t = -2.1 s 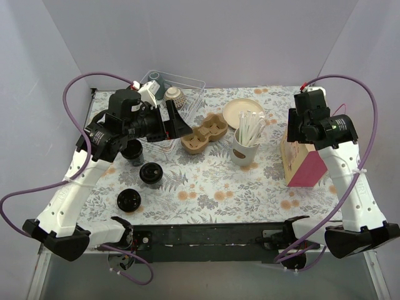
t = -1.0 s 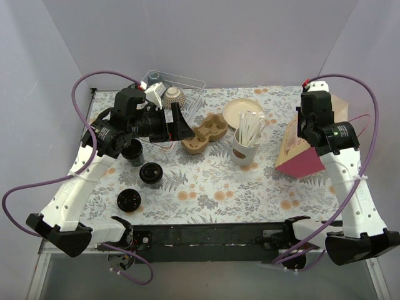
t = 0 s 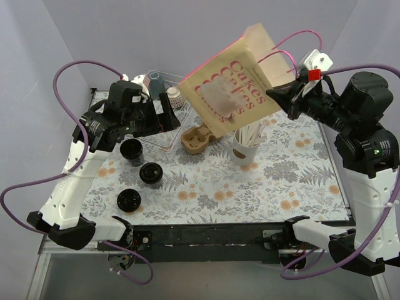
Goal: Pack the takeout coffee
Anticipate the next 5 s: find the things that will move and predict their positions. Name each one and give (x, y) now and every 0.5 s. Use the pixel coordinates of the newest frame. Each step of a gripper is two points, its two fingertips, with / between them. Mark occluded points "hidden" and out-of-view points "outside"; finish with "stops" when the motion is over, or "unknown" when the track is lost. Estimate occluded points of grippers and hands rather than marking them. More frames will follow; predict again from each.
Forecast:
paper bag with pink handles: (234, 82) (211, 118) (218, 139) (225, 163) (234, 169) (233, 176) stops
robot's left gripper: (155, 128)/(179, 122) (142, 123)/(169, 114) (155, 129)/(180, 121) (163, 129)/(187, 121) (162, 127)/(186, 120) (156, 120)/(179, 107) (162, 111)/(185, 106) (185, 114)/(202, 119) (194, 126)/(205, 131) (200, 129)/(209, 134) (202, 128)/(212, 134)
robot's right gripper: (268, 89)/(268, 89) (229, 131)/(229, 131) (235, 148)/(235, 148) (242, 162)/(242, 162) (246, 171)/(246, 171) (242, 178)/(245, 166) (240, 155)/(248, 144) (255, 131)/(265, 126) (251, 128)/(261, 124) (258, 128)/(268, 125) (258, 129)/(268, 126)

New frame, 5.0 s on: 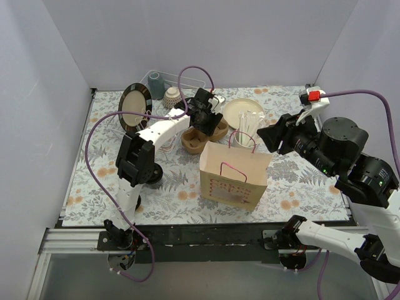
brown pulp cup carrier: (204, 133) (204, 133) (204, 133) (205, 133) (206, 132) (208, 128) (210, 121) (212, 118) (214, 115) (218, 115) (226, 125)
robot's left gripper: (202, 128)/(212, 134) (200, 126)/(209, 132) (200, 127)/(208, 133) (201, 130)/(208, 135) (203, 130)/(209, 134) (204, 126)/(210, 130) (204, 115)/(211, 117) (202, 97)/(211, 98) (200, 91)/(207, 95) (212, 113)/(216, 118) (226, 125)/(230, 132)
robot's right gripper: (258, 129)/(268, 126) (258, 130)/(267, 127) (256, 130)/(266, 126) (256, 130)/(265, 127) (255, 129)/(264, 127) (256, 131)/(266, 128) (258, 136)/(268, 135) (259, 159)/(269, 159) (261, 172)/(272, 173) (265, 170)/(265, 170) (265, 166)/(265, 166)

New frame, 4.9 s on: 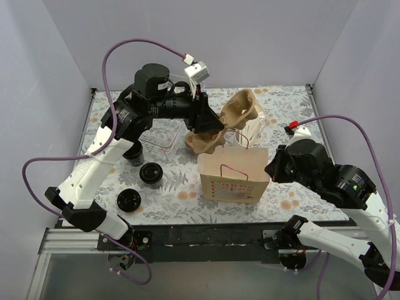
paper bag with pink handles: (234, 175) (233, 175) (233, 174) (233, 174) (234, 172) (237, 171) (241, 174) (233, 175) (227, 174) (227, 170) (226, 168)
brown pulp cup carrier: (224, 122) (229, 132) (234, 142) (236, 146) (238, 146) (239, 145) (240, 144) (232, 147) (226, 150) stops
robot's left gripper: (220, 120)/(225, 126) (232, 131)/(236, 139) (231, 140)/(235, 147) (233, 143)/(237, 150) (236, 143)/(240, 152) (235, 138)/(238, 147) (239, 137)/(241, 147) (227, 141)/(229, 151) (223, 145)/(225, 155) (227, 144)/(228, 154) (226, 144)/(227, 154)
robot's right gripper: (266, 168)/(266, 168) (265, 165)/(265, 165) (265, 165)/(265, 165) (264, 165)/(264, 165) (261, 165)/(261, 165) (261, 165)/(261, 165) (257, 168)/(257, 168) (242, 173)/(242, 173) (238, 175)/(241, 170) (255, 170)/(260, 165) (273, 156)/(281, 159)

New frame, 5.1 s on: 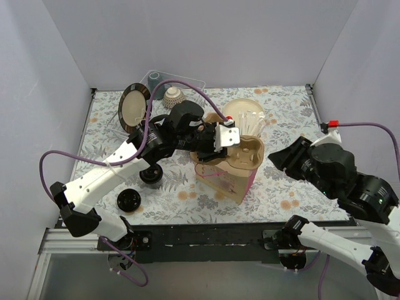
paper bag with pink handles: (226, 168) (226, 165) (226, 165) (226, 165) (226, 165) (225, 165) (224, 166) (222, 166) (221, 164) stops
brown pulp cup carrier: (227, 152) (226, 153) (225, 156) (224, 157) (221, 159) (221, 161) (219, 165) (219, 168) (218, 167) (218, 165) (220, 159)
robot's left gripper: (226, 145)/(227, 155) (224, 146)/(224, 156) (223, 147)/(224, 157) (223, 149)/(223, 159) (220, 150)/(220, 160) (221, 150)/(221, 161) (218, 155)/(218, 166) (219, 158)/(218, 168) (219, 158)/(218, 168) (218, 156)/(218, 167) (217, 154)/(216, 164)
robot's right gripper: (269, 155)/(277, 158) (263, 150)/(269, 155) (262, 145)/(268, 151) (255, 140)/(263, 145) (256, 144)/(264, 148) (248, 137)/(256, 140) (242, 138)/(249, 139) (238, 146)/(248, 141) (232, 137)/(241, 131) (226, 129)/(236, 126) (234, 124)/(244, 124)

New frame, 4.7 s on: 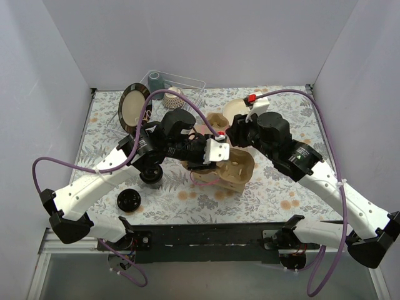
brown pulp cup carrier: (218, 165) (221, 156) (223, 148) (222, 143) (221, 141) (218, 138) (217, 138) (217, 139) (218, 142) (218, 145) (217, 148)
robot's left gripper: (218, 156)/(217, 166) (217, 152)/(216, 162) (221, 138)/(221, 149) (221, 133)/(221, 143) (218, 132)/(217, 142) (215, 131)/(215, 141) (213, 129)/(213, 139) (214, 130)/(214, 140) (216, 134)/(216, 144) (217, 140)/(217, 149) (217, 142)/(217, 152)
robot's right gripper: (227, 129)/(236, 127) (234, 123)/(244, 122) (244, 126)/(253, 127) (254, 134)/(263, 135) (256, 138)/(265, 140) (255, 140)/(264, 142) (245, 149)/(253, 151) (243, 154)/(248, 156) (247, 158)/(247, 158) stops

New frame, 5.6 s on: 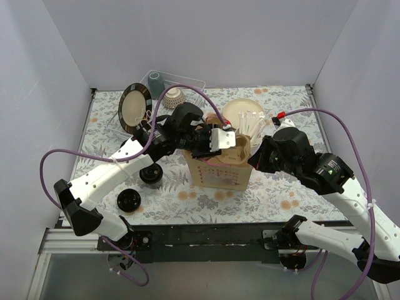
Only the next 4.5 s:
brown pulp cup carrier: (217, 149) (216, 150) (216, 153) (217, 154) (217, 157) (215, 160) (215, 161) (216, 163) (214, 164) (209, 166)
robot's left gripper: (214, 142)/(215, 151) (212, 142)/(212, 152) (214, 147)/(215, 157) (214, 146)/(215, 156) (215, 148)/(216, 158) (210, 153)/(212, 162) (216, 154)/(219, 163) (214, 153)/(217, 162) (214, 155)/(218, 164) (210, 136)/(221, 155)

